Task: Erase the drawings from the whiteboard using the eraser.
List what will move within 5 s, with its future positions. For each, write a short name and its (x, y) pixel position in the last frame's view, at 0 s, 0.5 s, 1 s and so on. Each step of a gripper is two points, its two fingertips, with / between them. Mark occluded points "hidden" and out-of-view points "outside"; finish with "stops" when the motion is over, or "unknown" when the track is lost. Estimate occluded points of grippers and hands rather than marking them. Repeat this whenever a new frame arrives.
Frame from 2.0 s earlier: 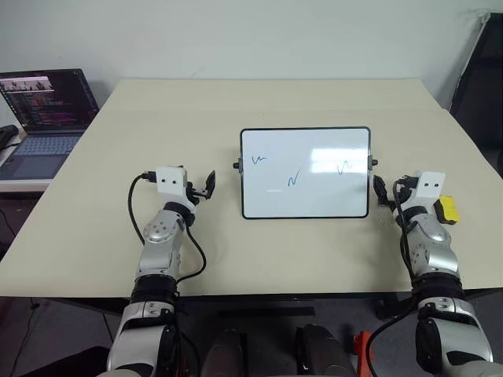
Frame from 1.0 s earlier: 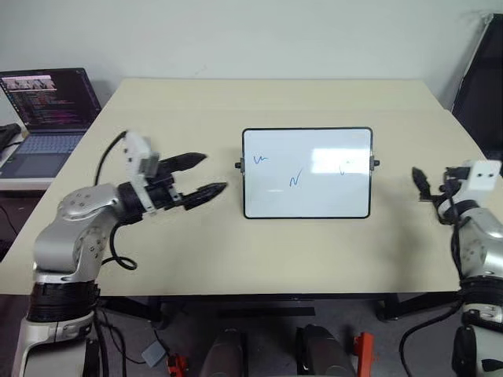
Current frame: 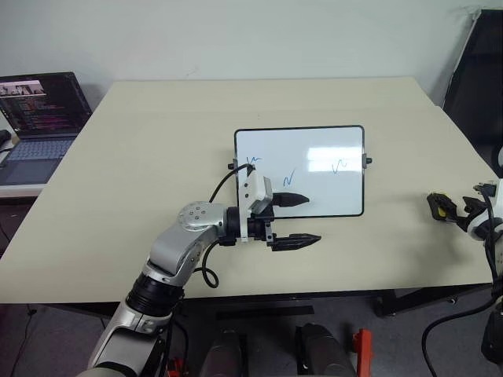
yellow and black eraser: (441, 206) (441, 206) (442, 201) (332, 160) (261, 145) (255, 165) (271, 148) (268, 167) (267, 161) (303, 150) (369, 169)
left gripper: (310, 200)/(321, 237) (310, 202)/(322, 239) (307, 202)/(321, 238) (239, 190)/(259, 217) (199, 181)/(224, 203) (198, 182)/(224, 204) (199, 180)/(225, 203) (201, 178)/(226, 201) (208, 178)/(233, 202) (207, 175)/(231, 199) (206, 167)/(228, 195)
right gripper: (434, 195)/(463, 197) (427, 200)/(449, 201) (428, 192)/(447, 197) (315, 158)/(332, 154) (245, 146)/(260, 136) (242, 168)/(256, 157) (260, 150)/(273, 140) (258, 170)/(270, 159) (258, 164)/(270, 152) (290, 152)/(305, 141) (350, 172)/(366, 159)

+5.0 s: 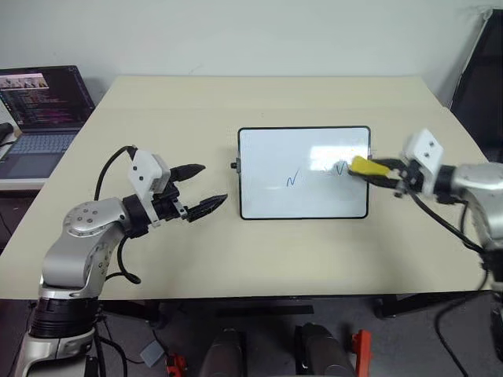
yellow and black eraser: (369, 169) (406, 177) (407, 177) (383, 158) (352, 133) (318, 159) (296, 178) (288, 192) (306, 174) (385, 180) (420, 179)
left gripper: (206, 167)/(228, 195) (203, 163)/(223, 193) (205, 167)/(224, 196) (213, 169)/(231, 200) (221, 172)/(238, 203) (224, 177)/(242, 206) (224, 178)/(243, 207) (226, 177)/(245, 206) (226, 180)/(244, 208) (226, 171)/(243, 202) (224, 168)/(241, 198)
right gripper: (350, 172)/(366, 159) (384, 181)/(404, 169) (384, 181)/(405, 169) (362, 159)/(382, 149) (333, 131)/(353, 125) (306, 160)/(321, 151) (286, 181)/(299, 170) (278, 195)/(291, 184) (296, 177)/(310, 167) (366, 182)/(384, 171) (398, 182)/(418, 171)

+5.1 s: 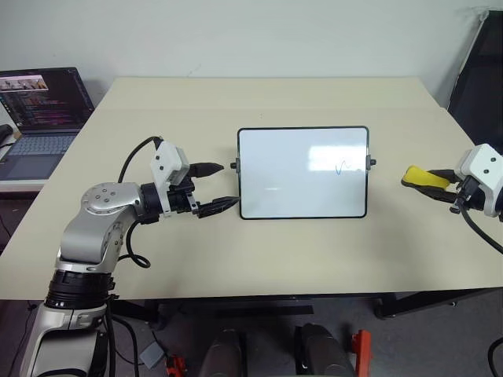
yellow and black eraser: (424, 179) (396, 165) (353, 167) (349, 182) (345, 161) (354, 185) (414, 172) (465, 174) (457, 189) (450, 204) (454, 214)
left gripper: (224, 167)/(240, 198) (224, 168)/(240, 199) (225, 173)/(240, 203) (225, 173)/(241, 203) (226, 169)/(242, 200) (226, 169)/(242, 200) (233, 167)/(249, 197) (248, 167)/(264, 200) (207, 163)/(232, 187) (166, 159)/(200, 174) (159, 177)/(193, 183)
right gripper: (402, 181)/(423, 170) (376, 166)/(396, 156) (339, 167)/(355, 160) (337, 185)/(351, 176) (333, 164)/(348, 155) (342, 187)/(356, 177) (400, 174)/(418, 166) (450, 174)/(471, 169) (422, 173)/(447, 169) (393, 172)/(424, 170) (377, 181)/(409, 182)

